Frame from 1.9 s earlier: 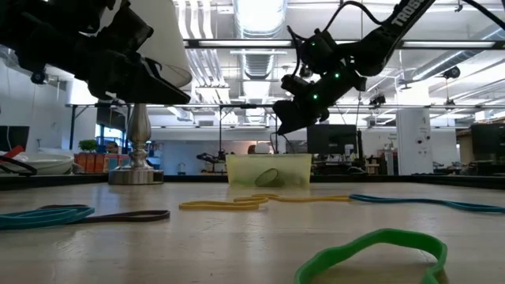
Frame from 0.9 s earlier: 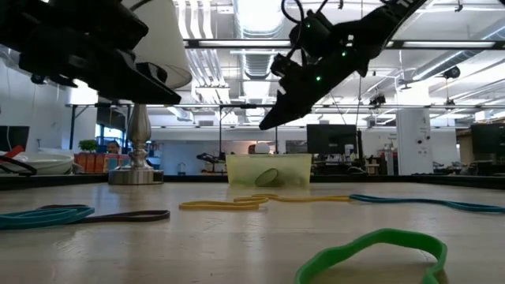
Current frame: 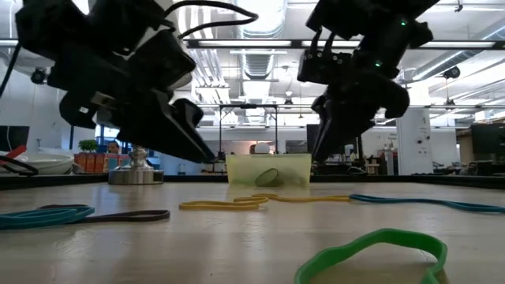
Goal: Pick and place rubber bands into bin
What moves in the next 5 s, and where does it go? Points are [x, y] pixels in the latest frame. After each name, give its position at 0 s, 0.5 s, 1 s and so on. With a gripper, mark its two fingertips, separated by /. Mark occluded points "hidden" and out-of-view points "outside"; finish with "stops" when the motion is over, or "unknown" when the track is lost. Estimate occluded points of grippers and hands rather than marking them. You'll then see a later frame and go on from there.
yellow rubber band: [223, 204] [223, 204] [223, 204] [223, 204] [223, 204] [223, 204] [223, 204] [228, 187] [236, 159] [244, 137] [248, 136]
robot's left gripper: [210, 161]/[202, 162] [228, 183]/[219, 186] [230, 195]/[221, 200] [243, 204]/[235, 211] [242, 210]/[235, 215] [235, 216]/[232, 218] [238, 210]/[238, 210] [233, 183]/[233, 183] [234, 133]/[234, 133] [241, 91]/[241, 91] [252, 79]/[252, 79]

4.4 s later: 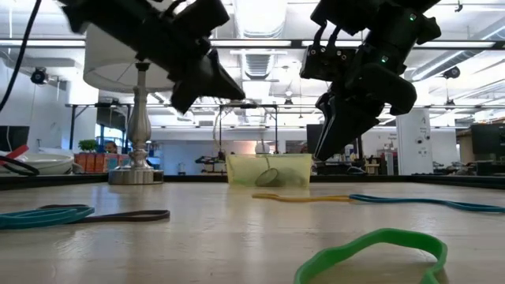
yellow rubber band: [243, 137] [247, 136] [252, 136] [251, 153] [251, 170] [251, 181] stops
yellow rubber band: [303, 198] [303, 198] [303, 198] [303, 198] [303, 198] [303, 198] [303, 198] [303, 198] [303, 198] [304, 197] [297, 187]
robot's left gripper: [242, 98]/[242, 98] [248, 79]/[248, 79] [254, 100]/[254, 100] [257, 135]/[257, 135] [258, 134]/[260, 136] [242, 126]/[243, 130] [194, 69]/[187, 68] [166, 35]/[155, 31] [168, 45]/[158, 42] stops
robot's right gripper: [321, 159]/[319, 159] [320, 159]/[318, 158] [311, 153]/[309, 153] [310, 153]/[308, 152] [310, 152]/[308, 152] [327, 174]/[325, 173] [305, 168]/[303, 169] [308, 199]/[305, 198] [314, 217]/[310, 215] [314, 218]/[314, 217] [300, 184]/[300, 184]

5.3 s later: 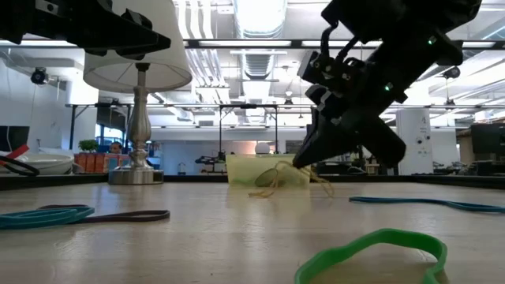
yellow rubber band: [292, 179] [295, 166] [279, 136] [283, 135] [286, 134] [290, 138] [292, 147] [293, 163] [294, 177] stops
robot's left gripper: [168, 44]/[158, 41] [169, 43]/[158, 40] [169, 43]/[159, 40] [169, 44]/[159, 41] [169, 44]/[159, 41] [168, 46]/[158, 43] [168, 47]/[158, 44] [167, 48]/[157, 45] [168, 71]/[158, 70] [168, 87]/[157, 86] [138, 144]/[116, 144]
robot's right gripper: [296, 166]/[296, 166] [293, 134]/[293, 134] [280, 94]/[280, 94] [273, 58]/[273, 58] [276, 85]/[276, 85] [282, 105]/[282, 105] [285, 117]/[285, 117] [282, 119]/[286, 118] [275, 122]/[276, 125] [323, 160]/[319, 162] [340, 164]/[334, 164]

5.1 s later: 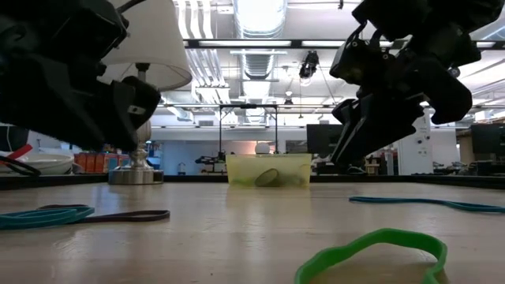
teal rubber band: [43, 218] [43, 218] [42, 218] [41, 218] [43, 218] [43, 218] [43, 218] [71, 210] [191, 169] [238, 131] [247, 127]
robot's left gripper: [131, 149]/[105, 149] [110, 194]/[81, 197] [107, 211]/[77, 215] [105, 201]/[75, 203] [92, 206]/[58, 208] [90, 214]/[57, 217] [85, 226]/[66, 229] [119, 198]/[119, 198] [211, 116]/[211, 116] [253, 84]/[253, 84] [251, 88]/[251, 89]

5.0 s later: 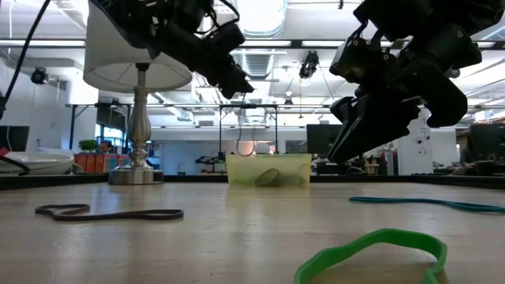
teal rubber band: [246, 126] [254, 135] [262, 153] [264, 174] [264, 180] stops
teal rubber band: [430, 204] [430, 204] [430, 204] [430, 204] [430, 204] [430, 204] [430, 204] [430, 204] [429, 204] [411, 196] [368, 177]
robot's left gripper: [252, 89]/[252, 89] [254, 96]/[254, 96] [263, 127]/[264, 127] [263, 129]/[267, 131] [231, 130]/[232, 132] [189, 118]/[184, 118] [184, 93]/[177, 90] [185, 99]/[178, 96] stops
robot's right gripper: [334, 162]/[331, 162] [333, 161]/[330, 161] [335, 163]/[331, 163] [335, 164]/[332, 164] [352, 179]/[349, 179] [358, 200]/[354, 199] [366, 197]/[362, 197] [365, 196]/[362, 196] [367, 218]/[365, 217] [339, 180]/[339, 180] [285, 103]/[285, 103]

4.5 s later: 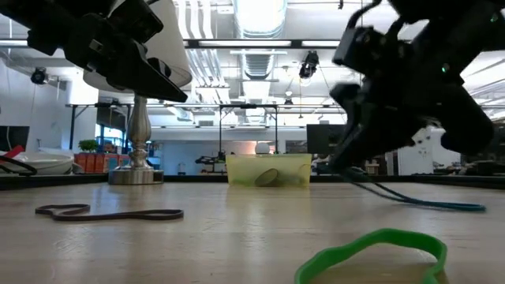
teal rubber band: [407, 194] [366, 176] [324, 157] [282, 139] [285, 148] [284, 165] [282, 179] stops
robot's left gripper: [185, 99]/[178, 96] [186, 98]/[179, 94] [185, 98]/[179, 94] [185, 98]/[179, 94] [186, 103]/[179, 100] [192, 114]/[185, 112] [192, 106]/[186, 103] stops
robot's right gripper: [335, 174]/[335, 174] [282, 99]/[282, 98] [265, 92]/[265, 92] [276, 113]/[276, 113] [277, 120]/[277, 120] [278, 121]/[278, 121] [278, 125]/[279, 125] [282, 132]/[282, 133] [364, 131]/[357, 135] [369, 112]/[357, 115] [363, 143]/[350, 147]

